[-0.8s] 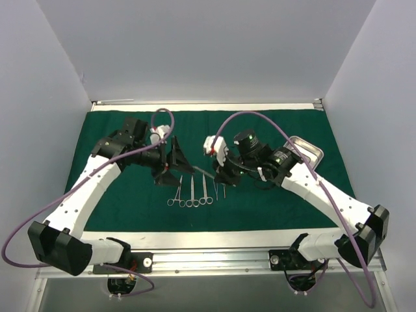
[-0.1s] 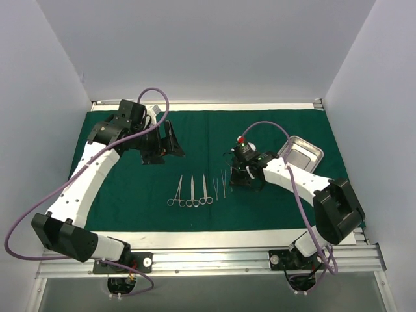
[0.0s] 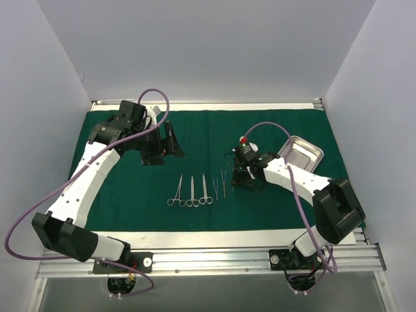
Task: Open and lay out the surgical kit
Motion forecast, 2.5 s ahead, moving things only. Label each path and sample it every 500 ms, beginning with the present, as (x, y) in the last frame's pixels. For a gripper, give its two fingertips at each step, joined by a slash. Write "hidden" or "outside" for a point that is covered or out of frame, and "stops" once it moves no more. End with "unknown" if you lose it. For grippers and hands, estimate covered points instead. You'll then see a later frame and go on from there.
left gripper: (185, 156)/(165, 163) (185, 160)/(166, 167) (186, 161)/(167, 168) (187, 161)/(168, 169) stops

